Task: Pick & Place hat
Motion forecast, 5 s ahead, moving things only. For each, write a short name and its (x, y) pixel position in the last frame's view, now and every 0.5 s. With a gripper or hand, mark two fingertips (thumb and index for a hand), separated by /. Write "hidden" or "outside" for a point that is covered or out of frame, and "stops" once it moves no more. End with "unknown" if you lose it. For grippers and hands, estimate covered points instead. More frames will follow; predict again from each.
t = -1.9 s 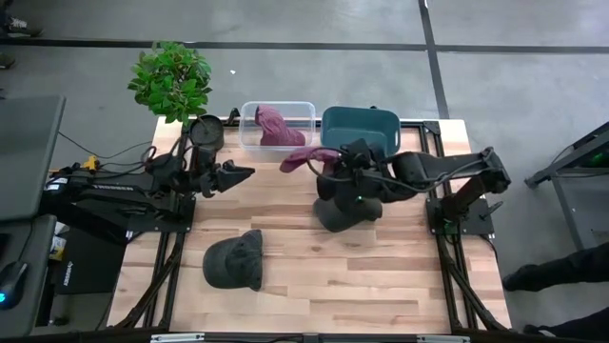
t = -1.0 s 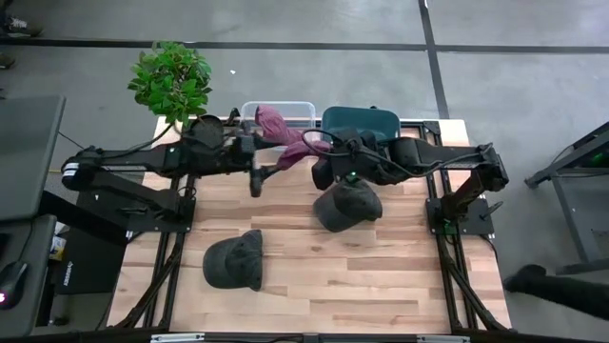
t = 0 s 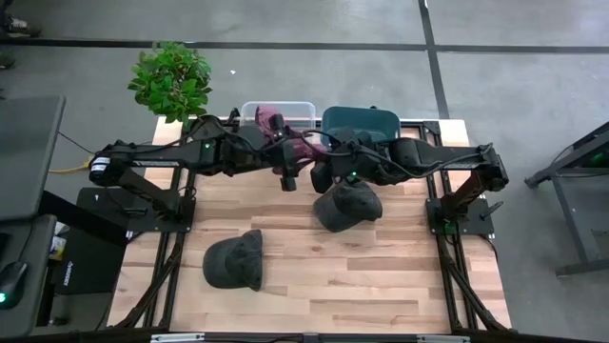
maroon cap: (307, 153) (308, 153) (307, 156) (306, 161) (302, 164) (299, 170) (299, 170) (297, 173) (288, 188) stops
robot's left gripper: (312, 138)/(316, 159) (310, 139)/(311, 144) (310, 140)/(310, 140) (301, 140)/(301, 140) (301, 142)/(301, 142) (300, 145)/(300, 145) (296, 138)/(296, 138) (294, 144)/(294, 144) (286, 161)/(286, 161) stops
robot's right gripper: (320, 155)/(320, 155) (319, 155)/(320, 155) (317, 158)/(321, 154) (342, 147)/(348, 142) (356, 162)/(362, 156) (331, 191)/(335, 184) (327, 204)/(330, 194) (322, 204)/(325, 186) (326, 200)/(330, 182) (313, 191)/(313, 173) (310, 179)/(308, 162)

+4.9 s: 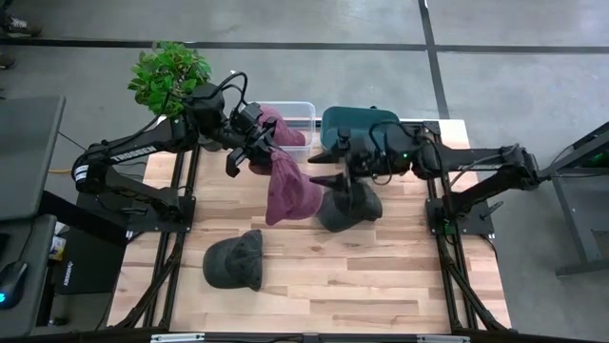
maroon cap: (288, 189) (289, 188) (290, 188) (291, 188) (291, 188) (290, 187) (292, 190) (296, 182) (304, 175) (313, 173) (318, 177)
robot's left gripper: (288, 161)/(288, 161) (288, 160)/(288, 160) (290, 162)/(290, 162) (294, 163)/(294, 163) (294, 163)/(294, 163) (296, 159)/(296, 159) (289, 144)/(286, 153) (272, 120)/(276, 137) (279, 135)/(279, 151) (293, 135)/(292, 150) (300, 139)/(298, 154)
robot's right gripper: (311, 180)/(309, 163) (301, 183)/(296, 162) (297, 187)/(291, 166) (293, 188)/(287, 170) (291, 181)/(290, 178) (290, 178)/(290, 178) (291, 180)/(291, 180) (291, 169)/(291, 169) (303, 163)/(303, 163) (309, 167)/(309, 167) (312, 173)/(312, 173)

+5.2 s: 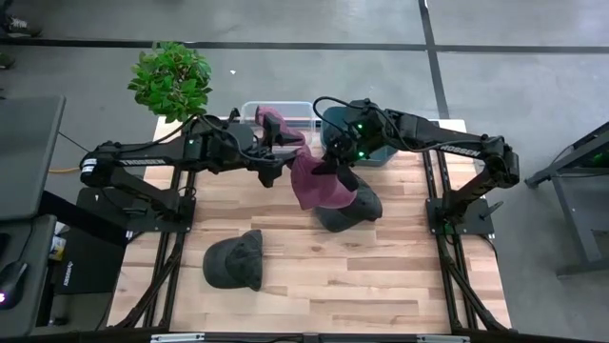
maroon cap: (320, 179) (319, 179) (315, 174) (312, 175) (310, 175) (298, 177) (292, 171) (287, 136) (288, 122) (289, 118) (287, 117)
robot's left gripper: (300, 140)/(298, 154) (300, 140)/(298, 154) (301, 142)/(299, 156) (300, 143)/(299, 155) (297, 146)/(297, 147) (297, 146)/(297, 146) (293, 139)/(293, 139) (284, 107)/(284, 107) (285, 93)/(285, 93) (283, 87)/(283, 87) (278, 87)/(278, 87)
robot's right gripper: (312, 173)/(312, 173) (312, 171)/(312, 171) (308, 166)/(308, 166) (302, 168)/(302, 168) (301, 166)/(301, 166) (303, 168)/(302, 160) (334, 153)/(334, 142) (355, 164)/(356, 151) stops

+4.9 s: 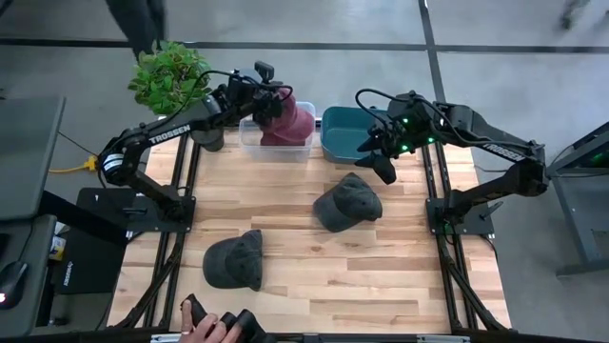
maroon cap: (288, 117) (280, 117) (280, 121) (278, 123) (277, 124) (277, 124) (277, 125) (276, 124) stops
human hand: (182, 337)/(187, 302) (173, 339)/(176, 307) (188, 335)/(197, 298) (197, 335)/(206, 297) (203, 335)/(212, 296) (198, 336)/(204, 299) (193, 337)/(197, 302) (189, 337)/(196, 301) (180, 340)/(187, 305) outside outside
robot's left gripper: (279, 86)/(279, 86) (274, 84)/(274, 84) (279, 92)/(279, 92) (284, 95)/(284, 95) (280, 102)/(280, 102) (279, 113)/(279, 113) (272, 112)/(272, 113) (277, 107)/(277, 111) (268, 102)/(269, 120) (262, 101)/(265, 118) (271, 121)/(281, 130)

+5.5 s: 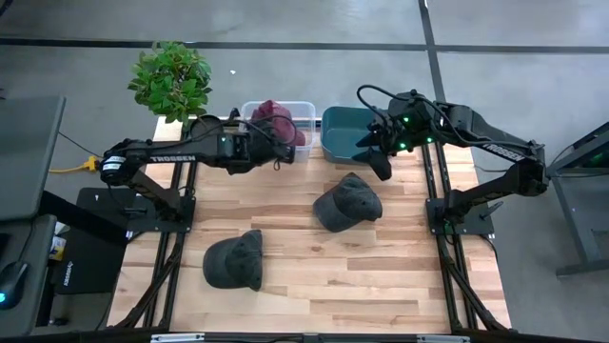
robot's left gripper: (275, 139)/(276, 139) (276, 142)/(276, 142) (272, 141)/(272, 141) (266, 142)/(266, 142) (274, 115)/(274, 115) (275, 111)/(275, 111) (265, 124)/(265, 124) (273, 111)/(273, 111) (260, 114)/(260, 114) (252, 141)/(252, 141) (236, 191)/(236, 191)
robot's right gripper: (352, 159)/(355, 147) (352, 157)/(356, 145) (352, 157)/(356, 145) (352, 157)/(356, 146) (352, 158)/(356, 146) (352, 158)/(356, 146) (352, 157)/(356, 146) (352, 157)/(356, 146) (354, 162)/(357, 151) (365, 168)/(366, 155) (389, 169)/(390, 156)

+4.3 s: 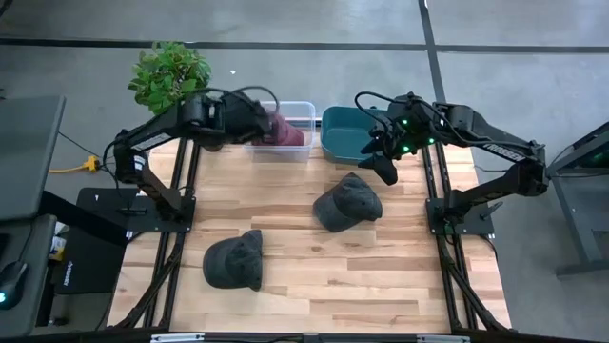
robot's left gripper: (257, 127)/(257, 127) (244, 173)/(244, 173) (222, 215)/(222, 215) (202, 247)/(202, 247) (210, 260)/(210, 260) (195, 256)/(199, 255) (193, 258)/(210, 253) (197, 257)/(213, 253) (200, 258)/(215, 255) (200, 264)/(216, 262) (210, 271)/(226, 267)
robot's right gripper: (358, 167)/(360, 155) (382, 166)/(383, 152) (388, 178)/(389, 166) (385, 186)/(385, 175) (384, 186)/(383, 174) (384, 186)/(384, 175) (383, 184)/(383, 174) stops

